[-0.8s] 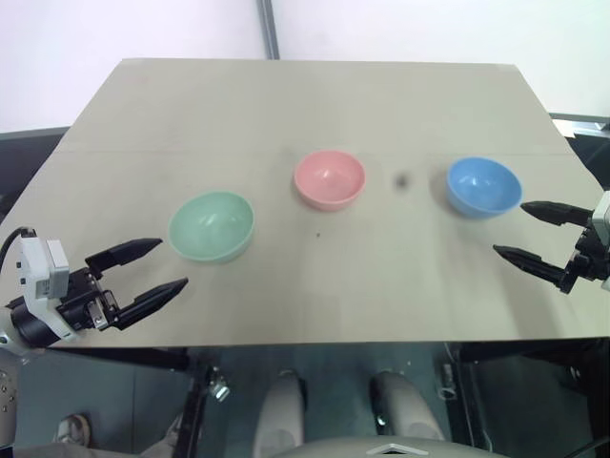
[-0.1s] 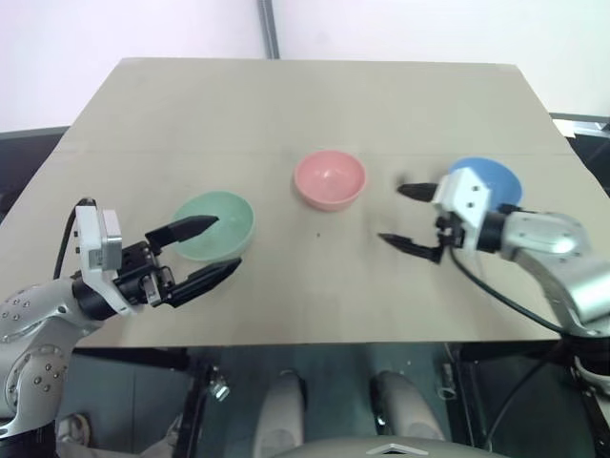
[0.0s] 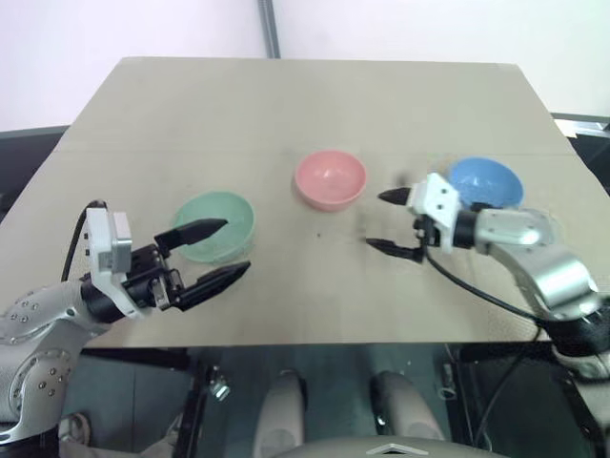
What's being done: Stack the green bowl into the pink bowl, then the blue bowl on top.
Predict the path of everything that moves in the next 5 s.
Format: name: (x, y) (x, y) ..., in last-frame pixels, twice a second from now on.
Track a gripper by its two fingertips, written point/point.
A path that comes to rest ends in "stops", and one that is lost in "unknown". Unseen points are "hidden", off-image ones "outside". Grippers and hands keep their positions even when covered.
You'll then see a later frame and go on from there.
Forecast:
pink bowl: (330, 179) (330, 179) (328, 199) (327, 219) (327, 227) (330, 228) (335, 227) stops
green bowl: (212, 227) (212, 227) (210, 228) (208, 229) (207, 229) (207, 229) (209, 225) (210, 222) (212, 221) (216, 215) (275, 210)
left gripper: (228, 221)/(251, 262) (235, 235)/(262, 277) (221, 244)/(245, 287) (208, 254)/(228, 297) (188, 256)/(208, 299) (192, 243)/(206, 290) (218, 229)/(224, 260) (246, 217)/(246, 237) (222, 222)/(227, 263) (212, 227)/(214, 263) (270, 217)/(263, 241)
right gripper: (377, 196)/(364, 240) (324, 189)/(318, 224) (318, 206)/(316, 245) (311, 222)/(314, 265) (304, 213)/(308, 264) (364, 207)/(358, 254) (398, 204)/(386, 249) (417, 206)/(401, 250) (421, 207)/(403, 251) (419, 204)/(401, 248) (433, 207)/(413, 250)

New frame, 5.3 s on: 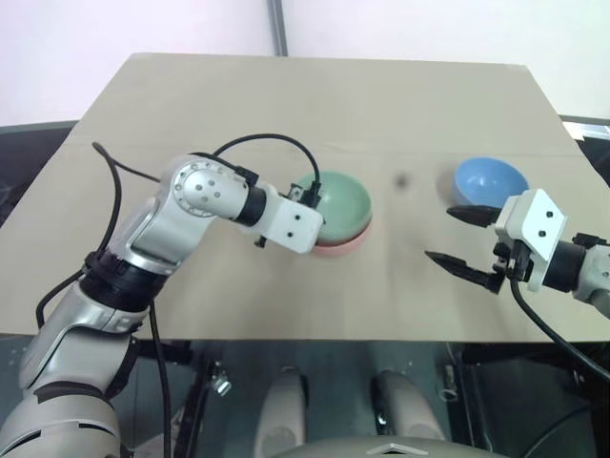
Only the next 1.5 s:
blue bowl: (493, 187) (462, 181) (423, 173) (367, 177)
left gripper: (321, 207)/(310, 228) (303, 214)/(296, 235) (271, 212)/(278, 235) (241, 217)/(259, 240)
right gripper: (446, 211)/(424, 252) (435, 205)/(411, 239) (417, 196)/(391, 220) (380, 198)/(352, 218)

